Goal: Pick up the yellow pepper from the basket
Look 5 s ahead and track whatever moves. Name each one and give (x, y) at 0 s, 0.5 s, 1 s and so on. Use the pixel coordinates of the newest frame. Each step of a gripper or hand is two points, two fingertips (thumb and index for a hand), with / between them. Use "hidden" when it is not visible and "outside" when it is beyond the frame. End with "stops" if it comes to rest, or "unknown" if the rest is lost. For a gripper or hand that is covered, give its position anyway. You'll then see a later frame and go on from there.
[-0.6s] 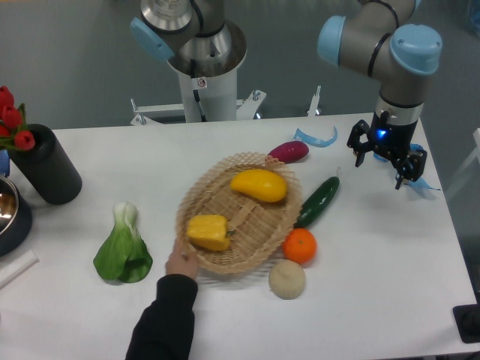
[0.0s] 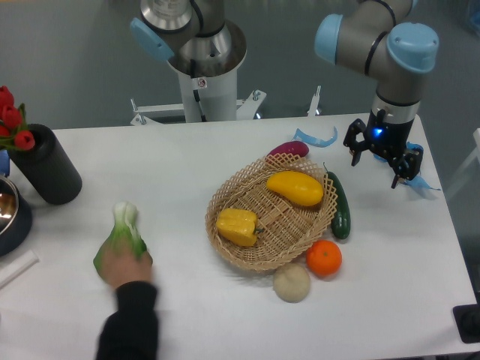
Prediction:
round beige bun: (292, 282) (292, 282) (266, 288) (219, 297) (200, 297) stops
green bok choy: (123, 248) (159, 237) (179, 230) stops
human hand: (103, 257)/(118, 238) (195, 284)/(212, 270) (237, 300)/(252, 288) (224, 301)/(237, 289) outside outside outside outside outside outside outside
gripper: (395, 185)/(358, 165) (379, 176)/(339, 160) (347, 185)/(303, 179) (310, 204)/(268, 206) (278, 212)/(240, 223) (270, 210)/(238, 229) (261, 208)/(232, 230) (259, 213)/(230, 235) (257, 214)/(228, 236) (257, 216)/(229, 237) (251, 228)/(240, 236)

